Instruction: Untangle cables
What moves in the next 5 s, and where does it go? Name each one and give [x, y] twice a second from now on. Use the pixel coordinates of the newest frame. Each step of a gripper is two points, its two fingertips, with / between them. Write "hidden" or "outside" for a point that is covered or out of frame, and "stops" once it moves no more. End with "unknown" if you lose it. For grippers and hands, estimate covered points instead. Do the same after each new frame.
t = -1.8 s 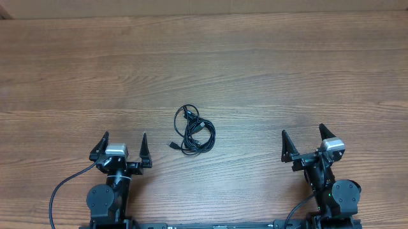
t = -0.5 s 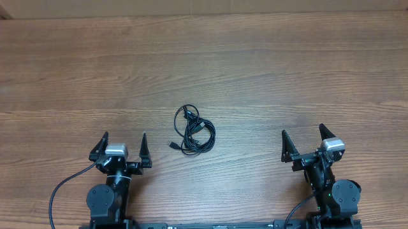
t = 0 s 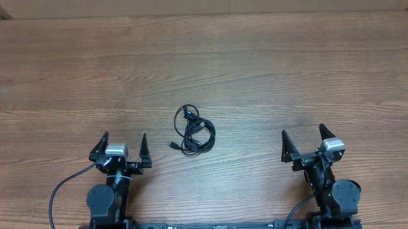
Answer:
robot's left gripper: [109, 133]/[144, 135] [105, 134]/[141, 135] [96, 133]/[136, 134] [113, 114]/[149, 119] [149, 110]/[179, 125] [164, 117]/[191, 128] [171, 129]/[189, 134] [180, 120]/[197, 126] [179, 123]/[195, 128] [185, 127]/[197, 130] [190, 129]/[191, 129]

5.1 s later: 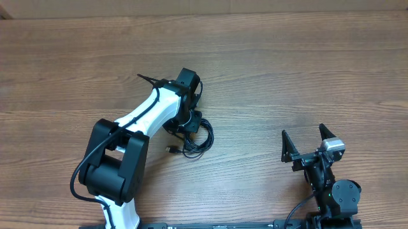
tangled black cable bundle: [193, 133] [199, 116] [200, 106] [211, 119] [210, 120] [208, 122] [207, 123] [213, 116] [219, 109] [227, 110] [234, 113]
robot's left gripper: [189, 131]/[190, 131] [193, 112]/[193, 112] [192, 104]/[192, 104] [208, 112]/[208, 112] [208, 116]/[208, 116] [203, 115]/[204, 116] [205, 114]/[205, 114] [212, 104]/[212, 105] [217, 98]/[217, 98] [220, 98]/[220, 98] [230, 105]/[231, 105]
robot's right gripper: [285, 131]/[319, 125] [285, 131]/[319, 125] [285, 131]/[319, 125] [289, 129]/[322, 124] [284, 131]/[312, 121] [280, 134]/[306, 122] [268, 112]/[289, 112] [250, 112]/[263, 110] [241, 123]/[257, 118] [241, 118]/[254, 113] [252, 113]/[252, 113]

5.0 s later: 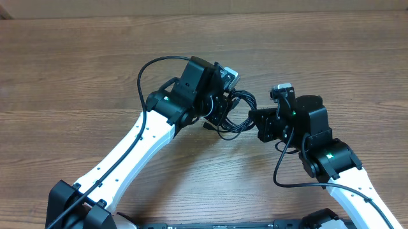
tangled black cable bundle: [234, 113] [220, 107] [211, 102] [218, 103] [226, 106] [231, 108] [229, 107] [210, 101] [227, 107] [235, 113] [220, 108]
robot's left gripper: [230, 105]/[231, 105] [220, 105]/[220, 105] [196, 95]/[196, 95] [209, 94]/[209, 94] [222, 99]/[222, 99] [223, 99]/[223, 99] [218, 99]/[218, 99] [197, 96]/[197, 96] [214, 97]/[214, 97] [226, 103]/[226, 103] [211, 101]/[211, 101]
robot's right gripper: [252, 113]/[252, 113] [250, 113]/[250, 112] [259, 110]/[259, 110] [237, 115]/[259, 110] [238, 116]/[255, 111] [244, 114]/[250, 113] [247, 113]/[247, 113] [244, 112]/[254, 110] [240, 112]/[259, 110] [250, 111]/[250, 111] [250, 111]/[250, 111]

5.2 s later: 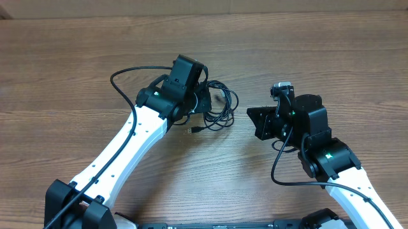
tangled black cable bundle: [215, 106] [222, 107] [232, 112] [223, 109] [214, 106] [229, 112] [227, 112] [219, 108] [213, 108] [211, 105] [215, 102]
robot's left gripper: [203, 99]/[203, 99] [217, 99]/[217, 99] [224, 103]/[224, 103] [206, 100]/[207, 100] [203, 97]/[203, 97] [221, 102]/[221, 102] [216, 101]/[216, 101] [209, 100]/[209, 100] [199, 100]/[199, 100] stops
robot's right gripper: [250, 111]/[250, 111] [238, 112]/[261, 109] [246, 111]/[254, 110] [250, 111]/[250, 111] [237, 113]/[262, 109] [241, 112]/[255, 111] [248, 111]/[248, 111] [257, 110]/[257, 110] [253, 108]/[264, 112] [239, 103]/[261, 108] [242, 104]/[256, 107]

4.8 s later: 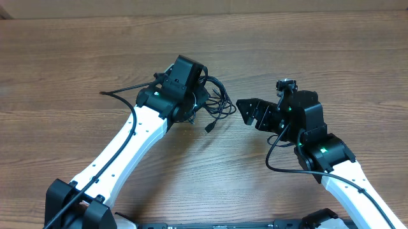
tangled black cable bundle: [214, 102] [219, 102] [222, 101] [226, 101] [229, 100] [229, 99] [227, 99] [217, 93] [203, 87] [212, 89] [221, 95]
robot's left gripper: [199, 98]/[199, 98] [204, 99]/[204, 99] [211, 98]/[211, 98] [215, 98]/[215, 97] [219, 95]/[219, 95] [219, 93]/[219, 93] [213, 91]/[213, 91] [209, 89]/[209, 89] [191, 78]/[191, 78] [201, 84]/[201, 84] [209, 88]/[209, 88]
robot's right gripper: [240, 103]/[259, 108] [243, 104]/[256, 107] [243, 105]/[253, 107] [244, 107]/[250, 108] [249, 110]/[255, 112] [259, 112]/[266, 115] [263, 114]/[264, 114] [260, 110]/[260, 110] [243, 101]/[245, 102] [236, 95]/[248, 108] [242, 104]/[242, 104]

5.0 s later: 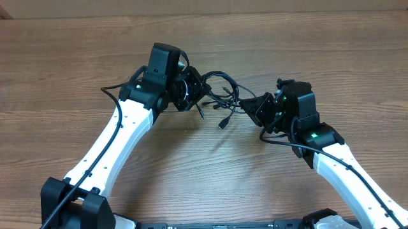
tangled black cable bundle: [221, 95] [212, 94] [212, 96] [198, 95] [205, 104] [215, 107] [224, 106] [230, 108] [234, 106] [232, 103] [227, 103]
robot's left gripper: [209, 88]/[209, 88] [199, 90]/[200, 90] [200, 94]/[200, 94] [179, 88]/[179, 88] [192, 90]/[192, 90] [207, 95]/[207, 95] [224, 97]/[224, 97] [201, 85]/[223, 99] [185, 97]/[214, 102] [189, 98]/[215, 102] [199, 99]/[222, 106]
robot's right gripper: [242, 104]/[242, 104] [228, 98]/[228, 99] [223, 100]/[223, 100] [223, 102]/[224, 103] [222, 100]/[235, 108] [223, 104]/[238, 107] [227, 107]/[233, 106] [230, 107]/[230, 107] [233, 104]/[233, 104] [230, 102]/[230, 102] [225, 103]/[225, 103]

